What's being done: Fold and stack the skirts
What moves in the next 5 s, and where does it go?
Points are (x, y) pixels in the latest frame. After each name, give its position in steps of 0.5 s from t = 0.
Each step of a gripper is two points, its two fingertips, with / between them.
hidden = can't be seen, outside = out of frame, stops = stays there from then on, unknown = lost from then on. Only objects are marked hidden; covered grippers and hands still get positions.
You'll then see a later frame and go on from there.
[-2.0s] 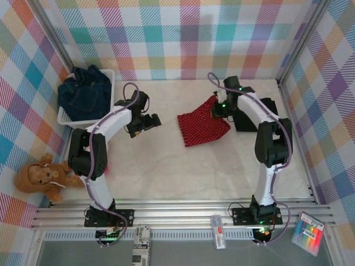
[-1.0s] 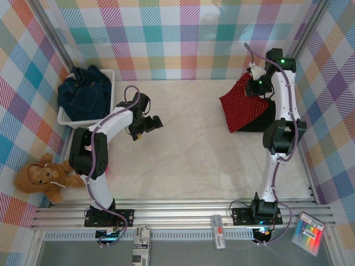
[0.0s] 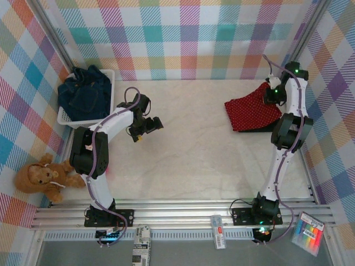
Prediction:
buttoned denim skirt: (85, 93) (85, 93) (85, 93) (85, 93) (88, 89) (93, 83) (109, 55) (199, 137) (199, 148) (184, 157) (183, 139)
robot's left gripper: (142, 138)/(159, 129) (142, 139)/(158, 130) (124, 119)/(142, 111) (89, 98)/(105, 89) (96, 101)/(97, 100) (85, 73)/(86, 72) (106, 41)/(107, 41) (174, 105)/(183, 111) (157, 115)/(173, 114) (159, 142)/(168, 140) (176, 115)/(183, 113)
robot's right gripper: (266, 103)/(267, 103) (271, 106)/(290, 104) (253, 100)/(273, 106) (255, 103)/(268, 116) (251, 103)/(265, 115) (249, 105)/(262, 117) (247, 102)/(259, 113) (225, 108)/(237, 116) (209, 122)/(222, 129) (186, 133)/(198, 143) (190, 129)/(203, 142)

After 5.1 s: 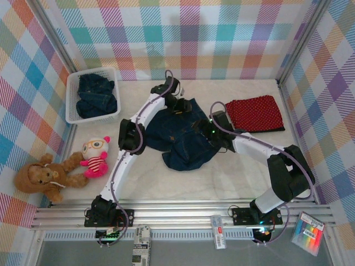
buttoned denim skirt: (183, 134) (183, 136) (182, 137) (181, 137) (181, 137) (181, 137) (181, 138) (182, 141) (184, 146) (184, 146) (185, 142)
robot's left gripper: (182, 112)/(190, 111) (166, 107)/(182, 103) (128, 127)/(144, 116) (120, 129)/(134, 116) (119, 130)/(133, 117) (121, 131)/(135, 118) (121, 131)/(135, 118) (123, 136)/(137, 123) (129, 140)/(139, 132) (134, 129)/(137, 126) (135, 124)/(135, 124)
robot's right gripper: (196, 127)/(209, 139) (199, 114)/(211, 117) (195, 107)/(204, 108) (192, 106)/(198, 107) (193, 108)/(199, 110) (193, 106)/(199, 108) (191, 105)/(196, 106) (196, 112)/(197, 112) (204, 119)/(204, 119) (204, 117)/(204, 117) (207, 116)/(207, 116)

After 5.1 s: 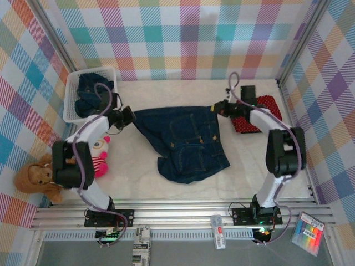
buttoned denim skirt: (185, 141) (177, 111) (172, 115) (176, 134) (180, 138) (180, 139) (179, 139) (178, 140) (175, 140) stops
robot's left gripper: (133, 118)/(133, 118) (115, 80)/(115, 79) (101, 76)/(102, 76) (129, 95)/(129, 95) (135, 97)/(135, 97) (130, 98)/(146, 90) (157, 151)/(172, 139) (143, 166)/(158, 153) (146, 164)/(161, 152) (136, 180)/(152, 166) (141, 170)/(155, 157)
robot's right gripper: (212, 109)/(212, 109) (233, 77)/(233, 77) (246, 81)/(247, 81) (227, 104)/(227, 104) (222, 105)/(222, 105) (218, 98)/(228, 107) (203, 126)/(215, 137) (201, 139)/(213, 152) (196, 144)/(208, 157) (199, 149)/(213, 161) (203, 151)/(217, 163)

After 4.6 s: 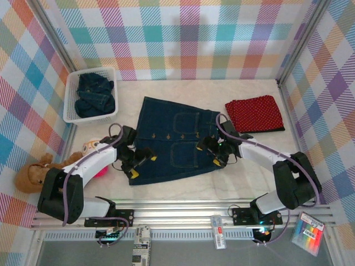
buttoned denim skirt: (174, 142) (174, 142) (167, 137) stops
robot's left gripper: (138, 173)/(153, 160) (141, 172)/(154, 157) (137, 168)/(149, 152) (131, 160)/(144, 145) (124, 155)/(137, 140) (121, 165)/(133, 149) (121, 174)/(132, 157) (126, 181)/(134, 165) (126, 184)/(133, 171) (126, 178)/(130, 169) (127, 179)/(131, 171)
robot's right gripper: (200, 148)/(214, 160) (202, 151)/(217, 163) (193, 142)/(206, 154) (198, 138)/(215, 145) (202, 156)/(212, 143) (210, 170)/(210, 159) (207, 161)/(206, 151) (208, 156)/(208, 156) stops

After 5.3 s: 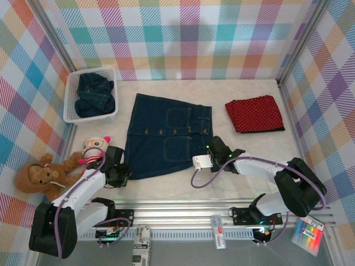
buttoned denim skirt: (167, 136) (167, 128) (166, 124) (168, 120) (169, 121) (170, 123) (167, 125) (168, 131) (168, 133) (167, 134) (166, 135)
robot's left gripper: (128, 180)/(130, 175) (124, 156)/(125, 156) (124, 97)/(125, 96) (135, 85)/(136, 85) (140, 98)/(141, 98) (141, 102)/(156, 92) (134, 124)/(147, 112) (134, 138)/(147, 125) (158, 141)/(170, 126) (154, 148)/(166, 135) (154, 134)/(167, 121)
robot's right gripper: (209, 159)/(209, 158) (207, 156)/(207, 156) (211, 128)/(211, 127) (212, 121)/(212, 121) (212, 122)/(214, 119) (209, 109)/(223, 110) (192, 135)/(206, 144) (198, 133)/(214, 140) (178, 116)/(191, 125) (176, 107)/(188, 116) (180, 118)/(192, 126)

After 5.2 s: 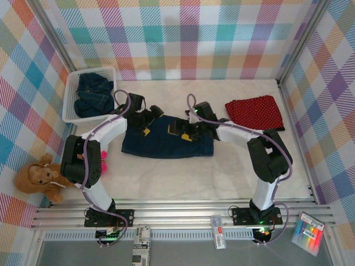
robot's left gripper: (149, 129)/(161, 115) (129, 149)/(141, 135) (130, 150)/(141, 135) (144, 135)/(154, 127) (163, 151)/(168, 149) (165, 157)/(170, 155) (165, 157)/(170, 155) (165, 157)/(170, 155) (153, 144)/(161, 138) (135, 148)/(139, 146) (138, 147)/(139, 146)
robot's right gripper: (169, 132)/(182, 137) (165, 139)/(178, 144) (195, 135)/(210, 143) (209, 144)/(220, 156) (205, 147)/(212, 160) (206, 148)/(211, 160) (208, 143)/(214, 154) (209, 143)/(212, 150) (216, 143)/(217, 144) (216, 135)/(216, 135) (172, 121)/(172, 121)

